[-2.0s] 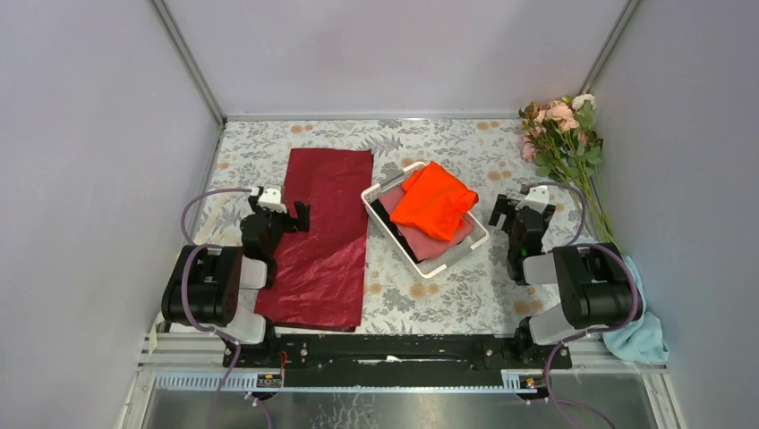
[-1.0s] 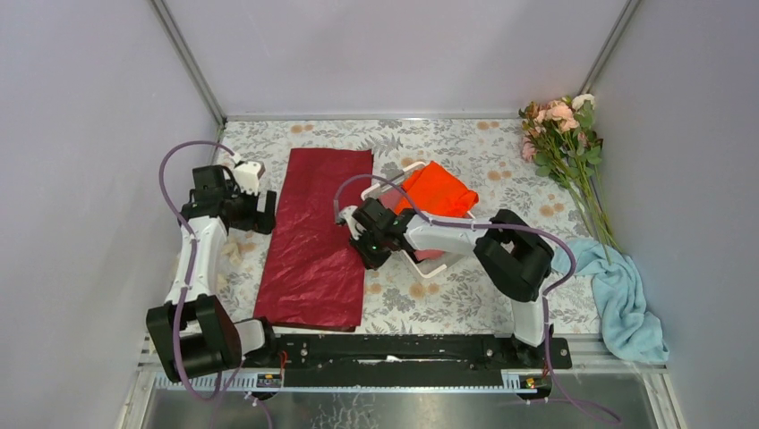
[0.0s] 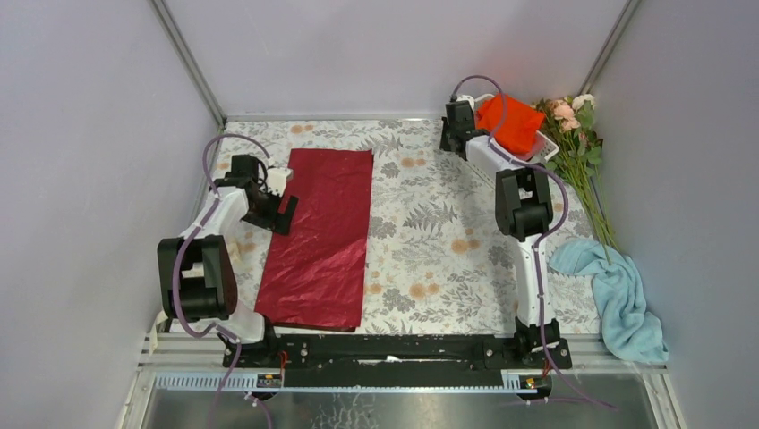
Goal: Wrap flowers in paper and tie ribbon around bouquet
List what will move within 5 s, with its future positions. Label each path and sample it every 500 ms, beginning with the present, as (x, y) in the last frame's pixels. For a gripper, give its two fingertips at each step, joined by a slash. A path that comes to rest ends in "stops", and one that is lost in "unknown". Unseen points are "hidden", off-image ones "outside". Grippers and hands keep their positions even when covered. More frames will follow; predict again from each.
red and brown wrapping paper: (319, 238) (319, 238) (319, 238) (319, 238) (338, 222) (380, 188) (375, 190) (372, 192) (367, 186) (358, 182) (345, 203)
robot's left gripper: (260, 221)/(287, 231) (257, 225)/(284, 234) (265, 232)/(291, 239) (269, 232)/(294, 239) (270, 223)/(296, 232) (347, 140)/(369, 173) (369, 126)/(396, 159) (362, 125)/(381, 139) (353, 134)/(353, 134) (299, 106)/(299, 106) (288, 146)/(288, 146)
robot's right gripper: (449, 144)/(449, 144) (415, 153)/(432, 154) (367, 155)/(378, 158) (365, 155)/(370, 157) (373, 159)/(373, 159) (418, 74)/(418, 74) (380, 77)/(380, 77) (378, 69)/(378, 69) (429, 95)/(467, 84) (443, 185)/(468, 186) (425, 195)/(444, 203)

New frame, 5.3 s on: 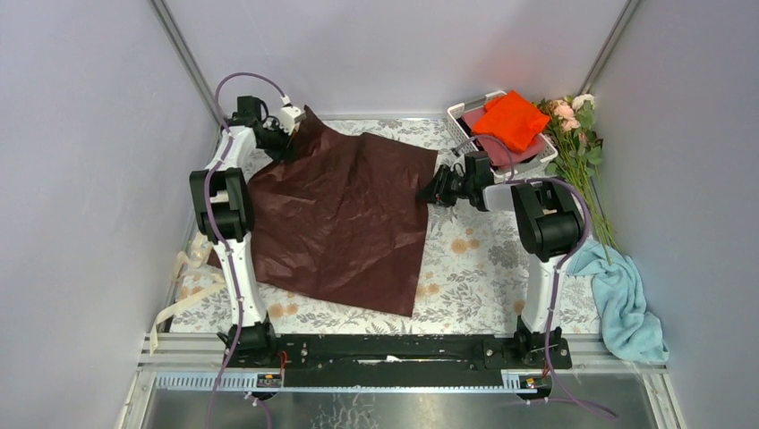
red and brown wrapping paper: (336, 219) (360, 225) (376, 234) stops
small orange flower with bent stem: (570, 160) (570, 160) (570, 160) (570, 160) (570, 160) (570, 160) (570, 160) (570, 160) (570, 160) (570, 160) (613, 95)
pink double rose stem: (569, 178) (569, 178) (569, 178) (569, 178) (569, 178) (569, 178) (569, 178) (569, 178) (569, 178) (569, 178) (582, 156)
pink rose stem with bud: (575, 169) (575, 169) (575, 169) (575, 169) (575, 169) (575, 169) (575, 169) (575, 169) (575, 169) (575, 169) (577, 150)
robot's left gripper: (289, 155)/(289, 155) (310, 161)/(310, 161) (316, 131)/(337, 147) (294, 147)/(316, 163) (298, 213)/(314, 225) (290, 196)/(308, 209) (279, 169)/(306, 185) (286, 188)/(311, 203) stops
robot's right gripper: (417, 196)/(421, 199) (442, 208)/(442, 208) (462, 235)/(486, 246) (441, 210)/(452, 209) (429, 219)/(429, 219) (428, 190)/(431, 190) (587, 115)/(604, 122) (562, 164)/(577, 166) (568, 157)/(573, 158) (566, 158)/(566, 158) (604, 121)/(604, 121)

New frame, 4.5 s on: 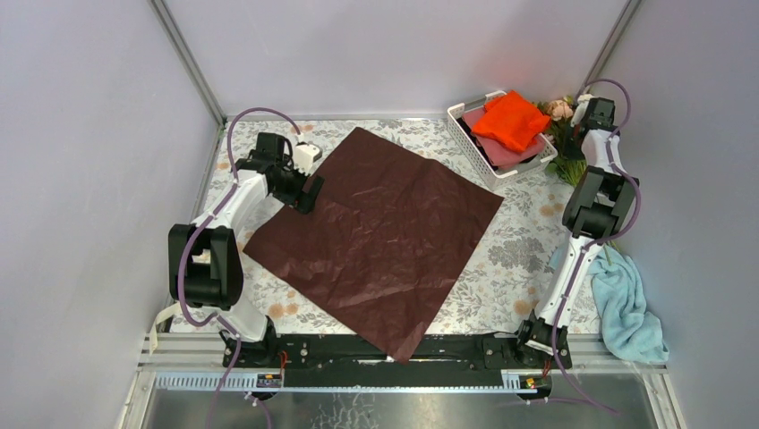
small orange flower with bent stem: (570, 160) (616, 91) (620, 61) (568, 51) (434, 129) (369, 180) (372, 192) (375, 204) (376, 207) stops
pink double rose stem: (569, 178) (583, 154) (578, 161) (531, 198) (517, 207) (516, 206) (516, 206) (516, 206) (516, 206) (522, 207) (554, 191)
pink rose stem with bud: (575, 169) (577, 149) (567, 147) (561, 165) (563, 173) stops
robot's left gripper: (287, 192)/(311, 207) (286, 190)/(311, 205) (283, 186)/(309, 205) (290, 185)/(314, 207) (299, 171)/(321, 194) (289, 193)/(313, 213) (287, 201)/(311, 221) (288, 208)/(311, 228) stops
robot's right gripper: (566, 158)/(566, 158) (608, 115)/(608, 115) (636, 45)/(636, 45) (590, 32)/(590, 32) (397, 113)/(397, 113) (369, 187)/(369, 187) (406, 173)/(427, 175) (510, 192)/(523, 212) (515, 192)/(518, 215) (519, 204)/(519, 207) (550, 192)/(550, 192)

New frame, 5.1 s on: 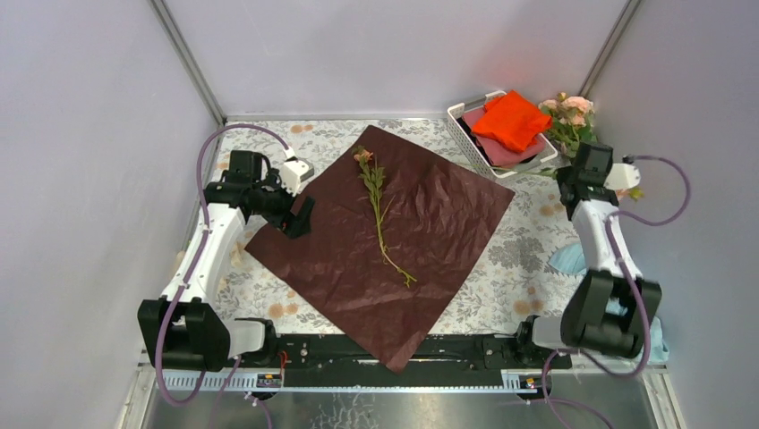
pink double rose stem: (570, 178) (609, 103) (400, 172) (371, 218) (354, 224) stops
peach double rose stem: (578, 159) (578, 163) (576, 169) (576, 169) hidden (576, 169) (577, 169) (577, 168) (554, 147) (479, 111) (392, 187)
robot's left gripper: (287, 209)/(310, 228) (286, 206)/(309, 225) (281, 205)/(305, 224) (280, 207)/(304, 226) (282, 208)/(306, 224) (284, 204)/(308, 217) (284, 212)/(307, 223) (282, 214)/(305, 224) (283, 212)/(306, 221) stops
robot's right gripper: (564, 176)/(564, 176) (600, 92)/(600, 92) (397, 165)/(397, 165) (365, 198)/(370, 194) (484, 119)/(507, 117) (556, 170)/(565, 173) (557, 162)/(566, 163) (560, 165)/(560, 165) (592, 120)/(592, 120) (521, 79)/(521, 79) (361, 209)/(361, 209)

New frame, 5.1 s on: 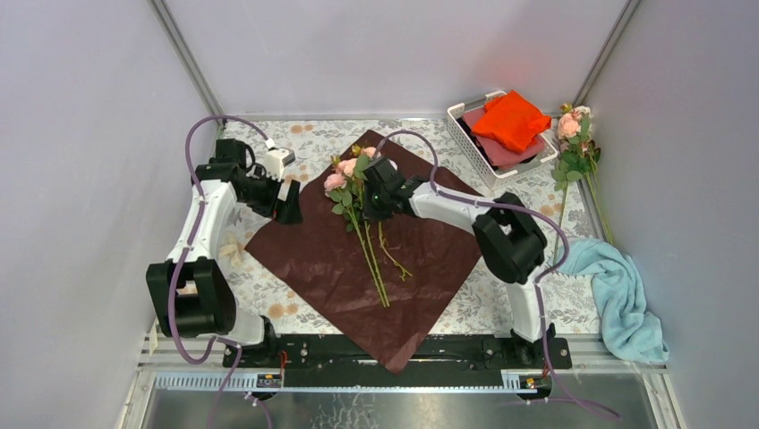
pink rose stem with bud: (566, 178) (566, 178) (566, 178) (564, 177) (559, 162) (491, 159) (407, 174) (380, 188) (364, 213) stops
peach rose stem with bud: (582, 169) (582, 169) (582, 169) (582, 169) (583, 158) (550, 139) (510, 135) (500, 163) (495, 169) (487, 178) (480, 187)
robot's right gripper: (363, 217)/(363, 217) (417, 162)/(444, 157) (550, 189)/(568, 197) (559, 175)/(568, 179) (561, 162)/(561, 162) (590, 52)/(590, 52) (388, 161)/(388, 161) (364, 173)/(364, 173) (378, 171)/(400, 160) (455, 162)/(471, 141) (458, 170)/(462, 163)

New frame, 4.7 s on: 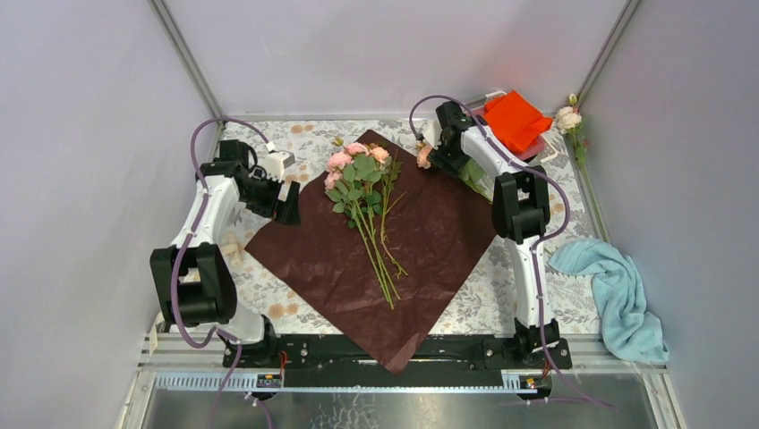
peach rose stem with bud: (480, 186) (479, 188) (445, 192) (410, 196) (376, 200) (371, 206) stops
white rose stem: (581, 158) (581, 158) (581, 158) (581, 158) (581, 158) (581, 158) hidden (576, 158) (588, 126) (600, 93) (587, 64)
robot's left gripper: (274, 211)/(299, 220) (274, 214)/(298, 223) (274, 214)/(298, 223) (274, 213)/(298, 222) (274, 214)/(298, 223) (274, 214)/(298, 223) (266, 197)/(292, 205) (267, 189)/(294, 194) (284, 191)/(310, 200) (281, 190)/(308, 200) (272, 206)/(300, 219)
robot's right gripper: (456, 175)/(466, 160) (458, 168)/(462, 163) (469, 147)/(469, 147) (411, 113)/(411, 113) (372, 171)/(373, 171) (453, 123)/(485, 120) (559, 142)/(584, 145) (571, 155)/(590, 156) (577, 153)/(577, 153) (603, 112)/(603, 112) (556, 42)/(556, 42)

